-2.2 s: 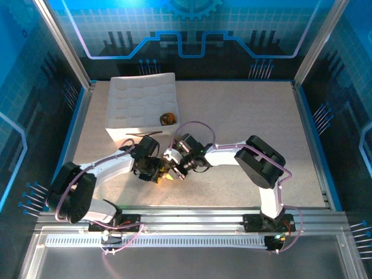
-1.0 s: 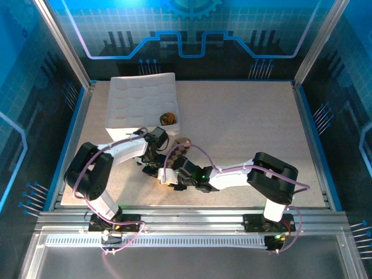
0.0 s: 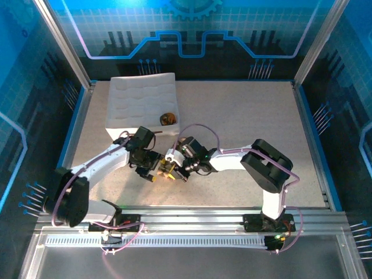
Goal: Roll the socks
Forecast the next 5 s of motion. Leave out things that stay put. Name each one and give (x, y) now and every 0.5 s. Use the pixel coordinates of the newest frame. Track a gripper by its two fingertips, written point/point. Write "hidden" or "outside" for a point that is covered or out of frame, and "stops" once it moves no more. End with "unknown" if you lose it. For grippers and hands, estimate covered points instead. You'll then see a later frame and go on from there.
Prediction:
robot's left gripper: (156, 177)/(163, 164) (158, 180)/(166, 166) (164, 173)/(165, 171) (162, 179)/(163, 178) (162, 179)/(162, 178) (154, 182)/(160, 173) (151, 182)/(157, 171) (159, 177)/(163, 170) (162, 175)/(163, 173) (162, 175)/(163, 173) (159, 176)/(161, 172)
robot's right gripper: (171, 174)/(171, 174) (174, 172)/(174, 172) (174, 173)/(174, 173) (179, 192)/(180, 180) (170, 183)/(171, 175) (170, 177)/(170, 177) (171, 174)/(171, 174) (171, 174)/(171, 174) (179, 184)/(181, 174) (173, 181)/(172, 172) (170, 175)/(170, 174)

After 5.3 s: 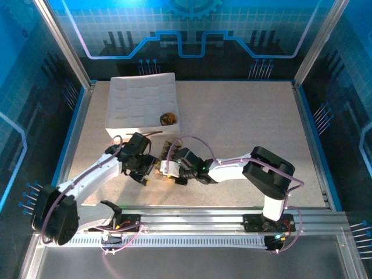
robot's left gripper: (149, 179)/(157, 166) (153, 175)/(159, 162) (161, 172)/(165, 165) (159, 177)/(159, 176) (159, 178)/(159, 178) (158, 178)/(159, 177) (151, 180)/(159, 167) (158, 177)/(163, 170) (161, 174)/(163, 172) stops
robot's right gripper: (170, 174)/(170, 173) (170, 169)/(170, 169) (170, 169)/(170, 169) (178, 185)/(179, 175) (168, 186)/(169, 175) (167, 178)/(167, 178) (171, 175)/(171, 174) (170, 174)/(170, 174) (178, 184)/(180, 173) (167, 180)/(168, 170) (168, 173)/(168, 172)

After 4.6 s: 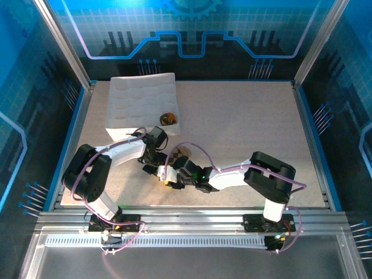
robot's left gripper: (163, 175)/(164, 173) (161, 176)/(165, 170) (152, 175)/(162, 161) (159, 172)/(167, 161) (164, 170)/(166, 167) (162, 175)/(164, 172) (162, 175)/(164, 172) (153, 179)/(162, 165) (151, 175)/(159, 163) (157, 172)/(163, 163) (159, 172)/(162, 168)
robot's right gripper: (167, 178)/(168, 170) (168, 173)/(168, 172) (173, 168)/(173, 168) (172, 167)/(172, 167) (173, 173)/(175, 168) (174, 182)/(175, 170) (168, 174)/(169, 169) (168, 170)/(168, 170) (168, 168)/(168, 167) (168, 166)/(168, 166) (176, 182)/(177, 172)

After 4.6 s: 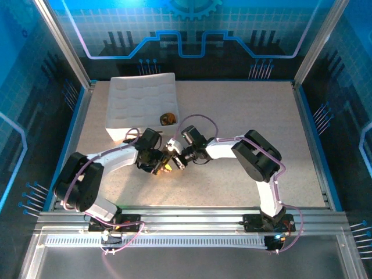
brown checkered sock: (168, 159) (167, 161) (166, 162) (166, 160) (165, 159) (164, 158) (166, 169) (164, 175) (164, 176) (165, 174) (167, 172)
robot's left gripper: (159, 170)/(163, 164) (159, 173)/(162, 169) (159, 173)/(161, 169) (148, 180)/(157, 166) (145, 176)/(153, 162) (152, 170)/(158, 160) (158, 177)/(160, 174) (156, 184)/(158, 181) (156, 184)/(158, 181) (146, 185)/(156, 168) (153, 176)/(160, 166)
robot's right gripper: (169, 167)/(169, 166) (173, 181)/(175, 169) (166, 174)/(167, 167) (164, 170)/(164, 170) (164, 167)/(164, 167) (165, 165)/(165, 165) (174, 181)/(177, 172) (169, 189)/(169, 177) (164, 184)/(165, 180) (167, 178)/(167, 177) (169, 176)/(169, 175)

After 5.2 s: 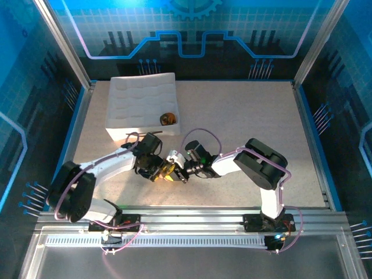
robot's left gripper: (157, 177)/(163, 170) (162, 175)/(165, 172) (163, 175)/(166, 172) (163, 175)/(166, 172) (157, 175)/(168, 165) (158, 170)/(166, 163) (163, 169)/(167, 166) (160, 178)/(163, 175) (161, 177)/(163, 175) (161, 176)/(163, 174) (151, 175)/(162, 162)
robot's right gripper: (169, 176)/(169, 175) (176, 180)/(178, 173) (172, 179)/(175, 169) (172, 174)/(172, 173) (176, 171)/(176, 171) (175, 170)/(175, 169) (175, 168)/(175, 168) (172, 175)/(172, 173) (174, 184)/(176, 173) (169, 179)/(170, 173) (170, 174)/(170, 174)

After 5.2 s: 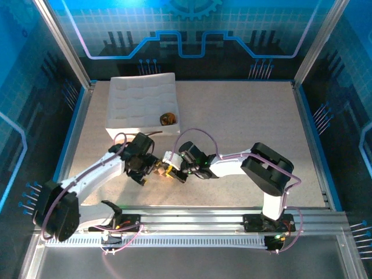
brown checkered sock: (164, 169) (166, 167) (168, 168) (167, 168) (167, 168) (166, 167) (167, 165) (167, 165) (168, 166) (164, 158) (162, 152)
robot's left gripper: (147, 179)/(156, 166) (155, 175)/(162, 165) (161, 171)/(162, 169) (162, 169)/(163, 168) (161, 169)/(163, 167) (152, 178)/(162, 162) (156, 173)/(165, 155) (161, 171)/(172, 155) (163, 168)/(166, 165) (161, 157)/(163, 152) (160, 154)/(162, 149)
robot's right gripper: (170, 172)/(170, 172) (169, 170)/(170, 170) (175, 175)/(177, 170) (173, 178)/(175, 167) (169, 169)/(169, 168) (170, 168)/(170, 168) (169, 168)/(170, 168) (170, 168)/(170, 168) (171, 168)/(171, 168) (178, 159)/(187, 150) (168, 160)/(178, 151)

